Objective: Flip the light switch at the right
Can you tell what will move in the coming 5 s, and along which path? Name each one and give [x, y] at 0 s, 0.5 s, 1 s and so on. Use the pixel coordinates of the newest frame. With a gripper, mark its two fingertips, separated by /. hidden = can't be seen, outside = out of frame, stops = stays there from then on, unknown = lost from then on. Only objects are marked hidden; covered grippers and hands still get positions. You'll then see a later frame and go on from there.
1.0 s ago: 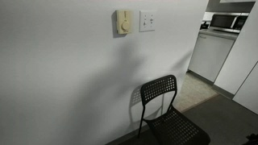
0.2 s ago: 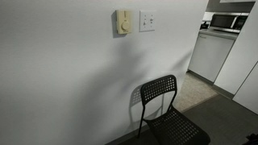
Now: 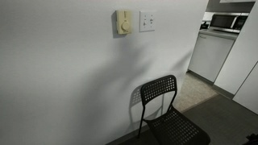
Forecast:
gripper: outside outside [230, 20]/[243, 33] [214, 21]/[227, 34] [208, 23]/[223, 35] [186, 22]/[200, 33] [176, 21]/[187, 32] [173, 24]/[185, 35] [160, 33]/[172, 41] [157, 18]/[167, 28] [154, 15]/[163, 26]

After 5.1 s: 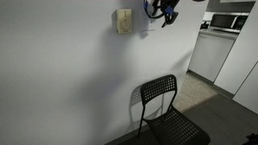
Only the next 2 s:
gripper: [153, 16]/[163, 27] [153, 19]/[162, 29] [153, 24]/[162, 33] [160, 26]/[171, 34] [172, 25]/[187, 31]

